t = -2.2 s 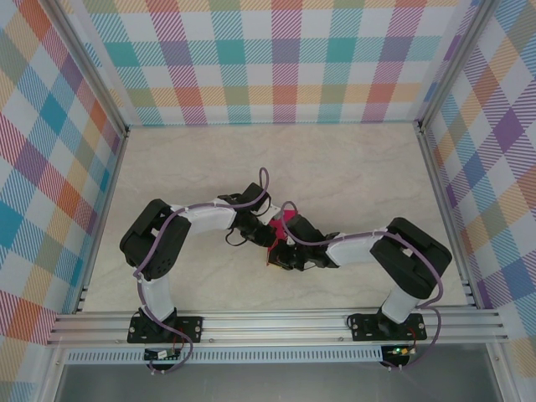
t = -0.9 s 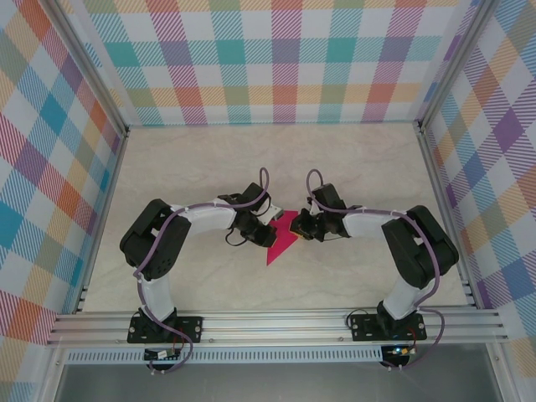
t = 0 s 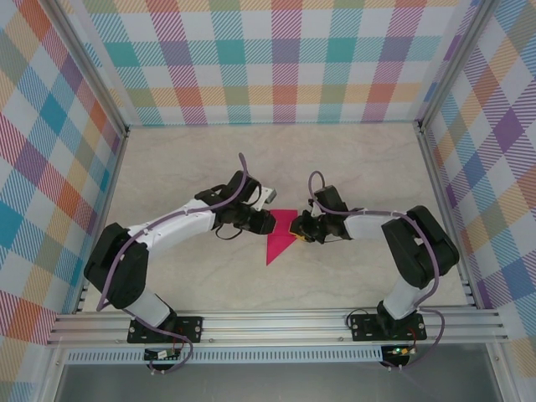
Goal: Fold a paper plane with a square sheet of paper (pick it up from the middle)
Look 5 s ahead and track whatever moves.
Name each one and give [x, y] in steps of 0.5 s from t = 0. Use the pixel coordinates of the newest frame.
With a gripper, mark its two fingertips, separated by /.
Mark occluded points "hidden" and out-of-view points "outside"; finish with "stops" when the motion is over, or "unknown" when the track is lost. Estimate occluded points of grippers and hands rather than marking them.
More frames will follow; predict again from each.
robot's left gripper: [269, 226]/[273, 227] [273, 242]/[274, 242] [273, 240]/[273, 240] [272, 240]/[273, 241] [261, 240]/[271, 244] [263, 248]/[274, 254] [263, 249]/[271, 254] [263, 249]/[267, 251] [262, 251]/[262, 251] [262, 249]/[262, 249] [259, 252]/[259, 252]
robot's right gripper: [289, 231]/[293, 234] [293, 230]/[300, 234] [288, 234]/[296, 239] [284, 234]/[287, 236] [283, 236]/[284, 236] [277, 235]/[279, 237] [277, 236]/[279, 238] [278, 236]/[279, 238] [278, 234]/[283, 238] [288, 225]/[297, 230] [286, 236]/[292, 239]

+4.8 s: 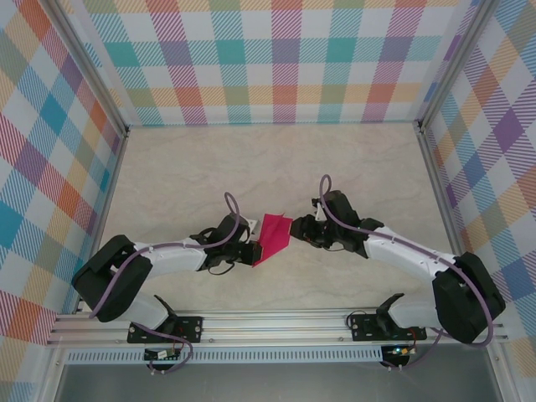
robot's right gripper: [290, 232]/[297, 235] [276, 235]/[281, 237] [262, 234]/[265, 236] [258, 231]/[261, 233] [261, 234]/[264, 236] [262, 231]/[266, 233] [260, 232]/[264, 233] [262, 233]/[266, 235] [266, 232]/[271, 234] [260, 229]/[264, 230] [258, 232]/[262, 234]

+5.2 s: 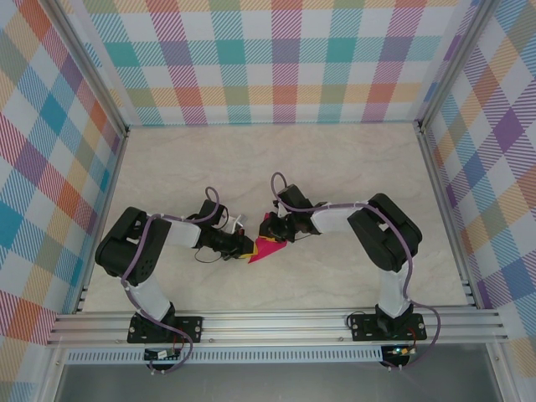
robot's left gripper: [257, 253]/[257, 253] [253, 254]/[254, 253] [253, 257]/[253, 257] [254, 258]/[254, 258] [252, 260]/[253, 260] [251, 262]/[251, 262] [251, 262]/[251, 262] [249, 263]/[252, 263] [245, 265]/[247, 265] [239, 264]/[240, 264] [259, 245]/[260, 245]

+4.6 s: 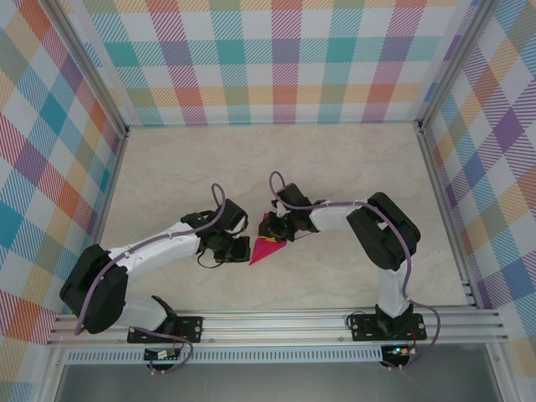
robot's left gripper: [245, 258]/[246, 258] [259, 246]/[260, 246] [260, 251]/[262, 250] [260, 252]/[261, 251] [259, 254]/[260, 254] stops
robot's right gripper: [259, 236]/[263, 238] [259, 236]/[263, 238] [259, 236]/[263, 238] [259, 236]/[263, 238] [261, 233]/[266, 235] [261, 233]/[263, 234] [264, 234]/[266, 234] [270, 222]/[273, 223] [283, 210]/[286, 212] [273, 210]/[276, 211] [270, 229]/[272, 230]

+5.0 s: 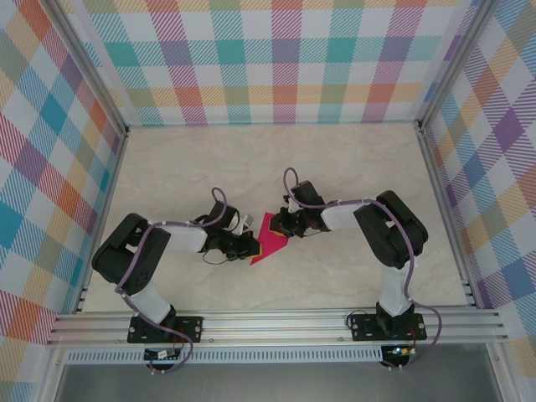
robot's left gripper: [260, 256]/[260, 256] [260, 256]/[260, 256] [260, 256]/[260, 256] [260, 256]/[260, 256] [258, 256]/[258, 256] [254, 259]/[256, 258] [252, 263]/[253, 263] [242, 266]/[243, 265] [257, 247]/[258, 247] [259, 250]/[259, 249] [257, 239]/[261, 238]
robot's right gripper: [270, 229]/[272, 230] [288, 211]/[291, 213] [271, 216]/[275, 217] [261, 235]/[263, 236] [262, 239]/[263, 240] [261, 240]/[263, 240] [261, 240]/[263, 240] [261, 240]/[263, 240] [260, 238]/[263, 239] [276, 228]/[284, 232] [281, 239]/[290, 244]

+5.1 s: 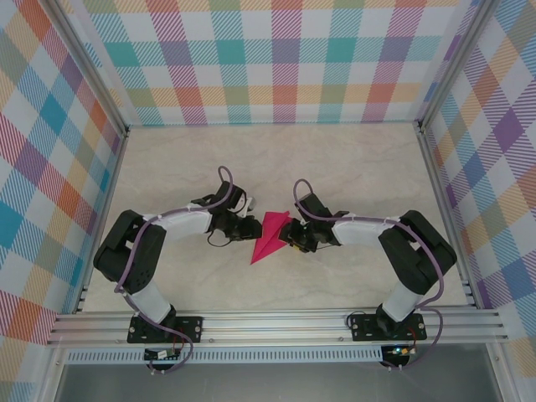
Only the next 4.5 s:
robot's right gripper: [281, 239]/[290, 244] [283, 240]/[289, 244] [283, 240]/[289, 244] [281, 238]/[287, 243] [284, 235]/[292, 240] [285, 236]/[291, 240] [278, 234]/[285, 239] [270, 229]/[279, 236] [270, 235]/[278, 240] [270, 232]/[272, 233]

